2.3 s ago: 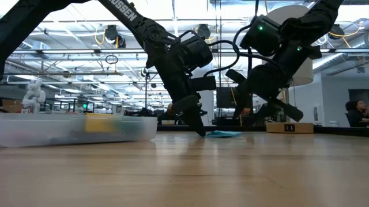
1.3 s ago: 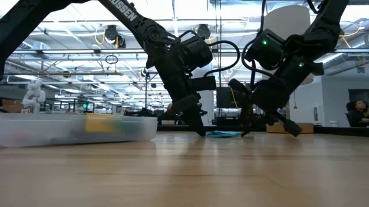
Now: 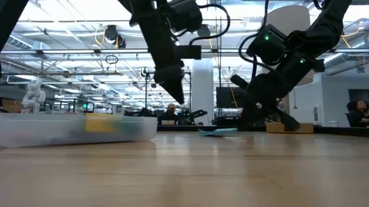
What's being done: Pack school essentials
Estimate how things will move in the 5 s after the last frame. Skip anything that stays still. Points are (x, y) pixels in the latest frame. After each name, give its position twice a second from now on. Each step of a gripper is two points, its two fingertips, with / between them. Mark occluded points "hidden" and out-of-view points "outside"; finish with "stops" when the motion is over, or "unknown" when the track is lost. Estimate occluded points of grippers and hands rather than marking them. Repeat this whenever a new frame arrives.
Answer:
light blue sticky note pad: (218, 132) (217, 129) (217, 133) (218, 133) (217, 133) (214, 132) (215, 128) (215, 122) (215, 121) (212, 117) (189, 86)
robot's left gripper: (183, 99)/(183, 104) (193, 88)/(194, 93) (200, 94)/(200, 99) (205, 113)/(205, 114) (204, 121)/(204, 122) (204, 125)/(204, 126) (203, 102)/(203, 104) (211, 93)/(211, 102) (211, 108)/(210, 115) (211, 109)/(211, 110) (189, 73)/(189, 73)
robot's right gripper: (238, 131)/(238, 131) (235, 115)/(235, 115) (242, 123)/(242, 123) (241, 139)/(238, 136) (240, 139)/(236, 135) (239, 146)/(237, 144) (237, 135)/(237, 135) (233, 119)/(233, 119) (234, 119)/(234, 119) (234, 118)/(233, 117) (235, 80)/(230, 74)

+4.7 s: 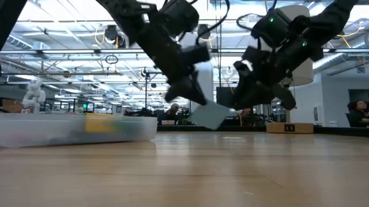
light blue sticky note pad: (210, 114) (175, 67) (119, 59) (65, 75) (62, 103) (69, 102) (69, 100) (65, 93) (59, 109) (58, 115) (57, 121)
robot's left gripper: (207, 102)/(207, 103) (170, 54)/(170, 54) (110, 35)/(110, 35) (53, 53)/(52, 53) (62, 84)/(61, 85) (66, 84)/(66, 84) (66, 83)/(65, 84) (58, 74)/(58, 74) (53, 90)/(52, 91) (56, 94)/(45, 103) (45, 98)/(30, 105)
robot's right gripper: (233, 112)/(229, 108) (240, 65)/(236, 60) (245, 53)/(242, 54) (248, 50)/(243, 51) stops

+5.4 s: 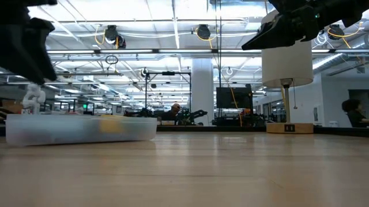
robot's left gripper: (55, 81)/(43, 86) (109, 31)/(108, 31) (122, 2)/(122, 2) (104, 20)/(103, 20) (103, 43)/(103, 43) (100, 46)/(100, 46) (96, 56)/(96, 56) stops
robot's right gripper: (247, 50)/(243, 51) (242, 39)/(240, 41) (255, 27)/(255, 27) (256, 38)/(256, 38) (264, 52)/(264, 52) (269, 61)/(269, 61) (270, 56)/(270, 56) (278, 47)/(278, 47) (285, 48)/(285, 48) (291, 49)/(291, 49) (295, 59)/(295, 59)

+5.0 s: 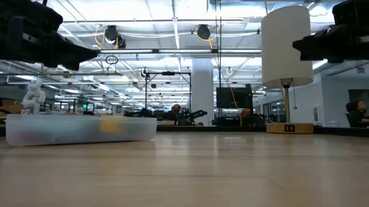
robot's left gripper: (96, 54)/(96, 54) (97, 52)/(97, 52) (97, 53)/(96, 52) (96, 49)/(96, 49) (87, 41)/(87, 41) (87, 48)/(87, 48) stops

